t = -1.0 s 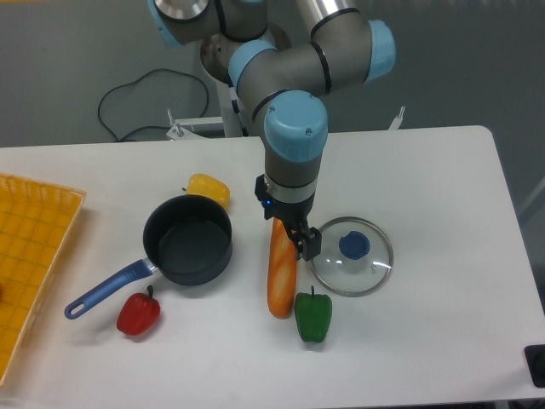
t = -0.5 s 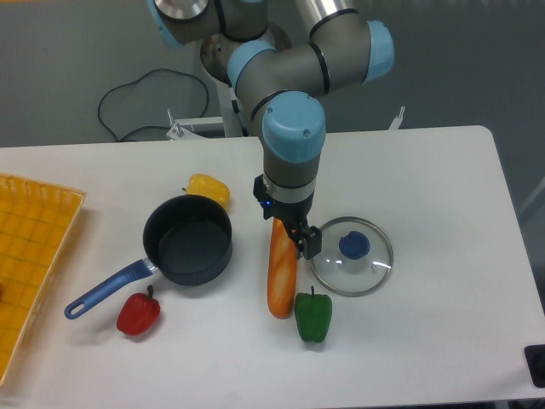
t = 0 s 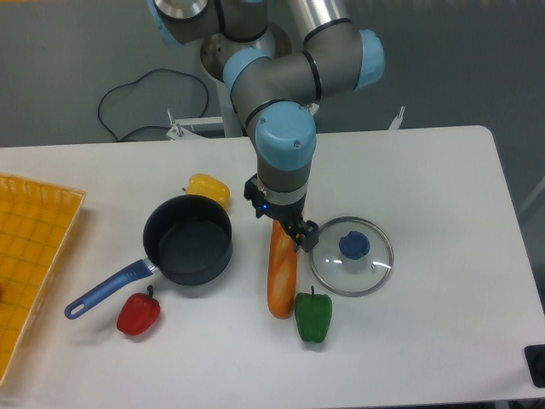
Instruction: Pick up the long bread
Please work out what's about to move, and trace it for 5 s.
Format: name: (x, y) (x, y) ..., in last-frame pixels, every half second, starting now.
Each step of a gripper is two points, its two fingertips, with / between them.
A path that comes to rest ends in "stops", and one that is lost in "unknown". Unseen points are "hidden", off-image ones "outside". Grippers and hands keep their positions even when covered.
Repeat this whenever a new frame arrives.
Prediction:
gripper: (297, 246)/(263, 215) (291, 245)/(252, 221) (288, 251)/(247, 231) (292, 263)/(252, 243) (299, 270)/(259, 251) (305, 282)/(265, 264) (315, 276)/(275, 260) (309, 277)/(269, 261) (303, 280)/(264, 263) (292, 276)/(272, 268) (286, 273)/(278, 270)

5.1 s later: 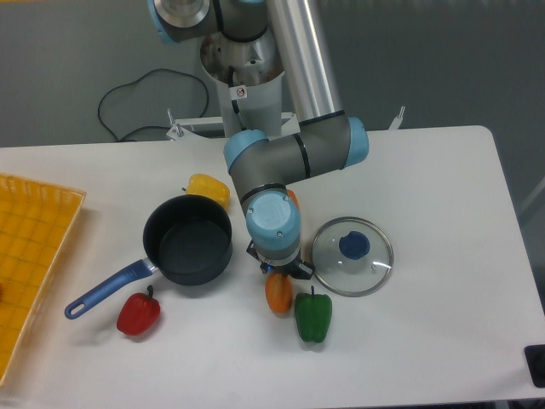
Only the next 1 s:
gripper: (285, 272)/(279, 270) (289, 268)/(284, 265) (282, 260)/(276, 257)

